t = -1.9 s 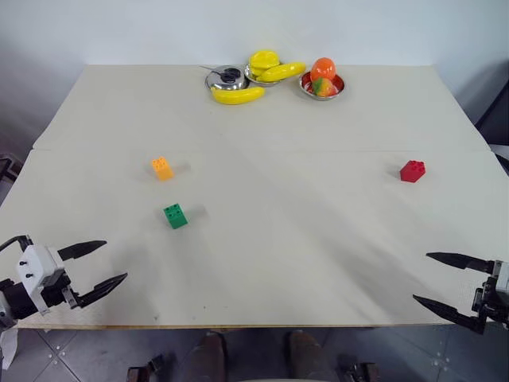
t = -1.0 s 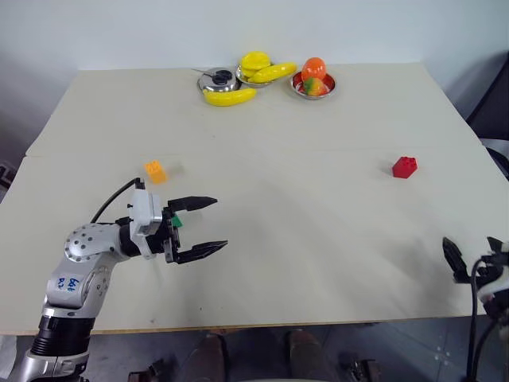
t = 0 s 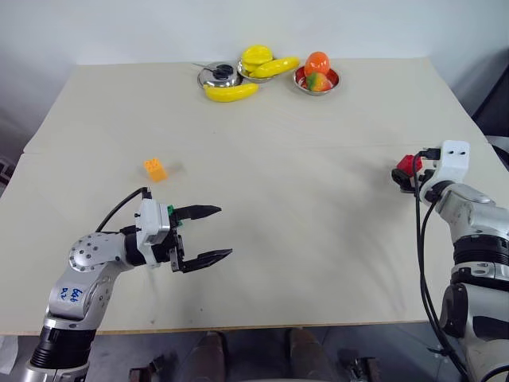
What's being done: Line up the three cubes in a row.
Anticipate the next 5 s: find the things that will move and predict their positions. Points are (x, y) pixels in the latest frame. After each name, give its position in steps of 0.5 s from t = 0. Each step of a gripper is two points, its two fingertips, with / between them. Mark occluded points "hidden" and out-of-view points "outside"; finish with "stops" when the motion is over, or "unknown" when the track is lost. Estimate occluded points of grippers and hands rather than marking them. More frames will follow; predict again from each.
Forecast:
red cube: (409, 166) (360, 181) (324, 207) (321, 220) (333, 220) (339, 220) (339, 220) (339, 220) (344, 222) (347, 223) (351, 224)
green cube: (171, 216) (168, 218) (166, 218) (169, 217) (171, 216) (172, 216) (171, 217) (174, 216) (196, 214) (260, 222) (303, 220)
orange cube: (155, 169) (153, 170) (152, 171) (156, 170) (158, 169) (158, 169) (156, 169) (160, 168) (167, 166) (168, 166) (172, 164)
left gripper: (222, 208)/(233, 250) (211, 214)/(222, 256) (204, 220)/(213, 263) (200, 222)/(209, 264) (197, 221)/(206, 263) (188, 220)/(199, 259) (168, 220)/(184, 251) (160, 208)/(180, 232) (202, 205)/(211, 224) (274, 215)/(277, 231) (317, 213)/(320, 229)
right gripper: (424, 167)/(394, 171) (363, 178)/(349, 189) (321, 199)/(319, 216) (320, 212)/(318, 231) (333, 210)/(333, 237) (348, 210)/(351, 245) (376, 211)/(374, 250) (399, 217)/(394, 258) (413, 230)/(406, 270) (429, 238)/(420, 279) (427, 241)/(416, 283)

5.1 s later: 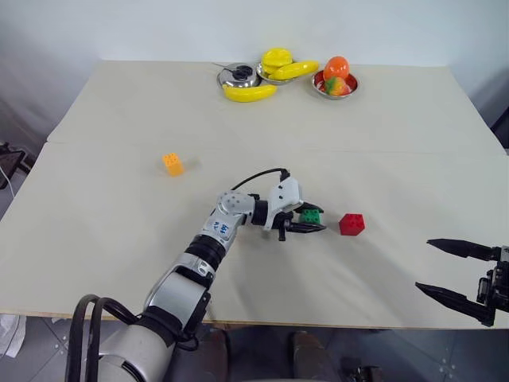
green cube: (309, 219) (305, 224) (302, 224) stops
orange cube: (173, 164) (173, 164) (171, 165) (169, 165) (174, 164) hidden (171, 165) (174, 163) (170, 163) (204, 201) (242, 216)
left gripper: (324, 212)/(327, 228) (320, 217)/(321, 233) (228, 216)/(242, 233) (135, 214)/(162, 232) (139, 190)/(168, 202) (154, 160)/(192, 160) (158, 159)/(196, 157) (159, 162)/(189, 159) (163, 165)/(182, 163) (208, 195)/(214, 212) (247, 208)/(250, 228)
right gripper: (426, 241)/(414, 283) (428, 241)/(417, 283) (412, 229)/(399, 272) (395, 217)/(382, 262) (393, 210)/(379, 252) (389, 208)/(376, 249) (386, 211)/(373, 252) (383, 214)/(370, 255) (382, 213)/(368, 253) (407, 231)/(392, 271) (417, 245)/(402, 289)

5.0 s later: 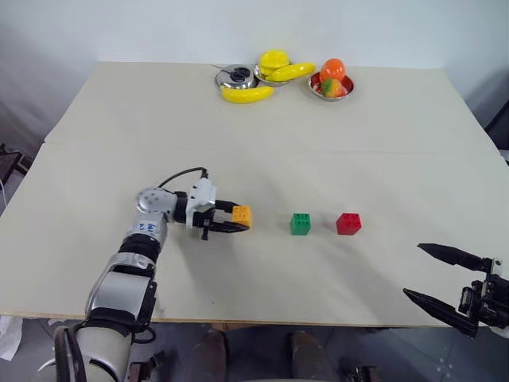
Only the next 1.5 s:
orange cube: (242, 216) (255, 225) (258, 222) (253, 222)
left gripper: (247, 208)/(250, 228) (260, 218)/(261, 236) (265, 213)/(263, 237) (200, 208)/(201, 242)
right gripper: (417, 245)/(402, 289) (410, 240)/(394, 283) (402, 240)/(388, 283) (410, 243)/(401, 286)

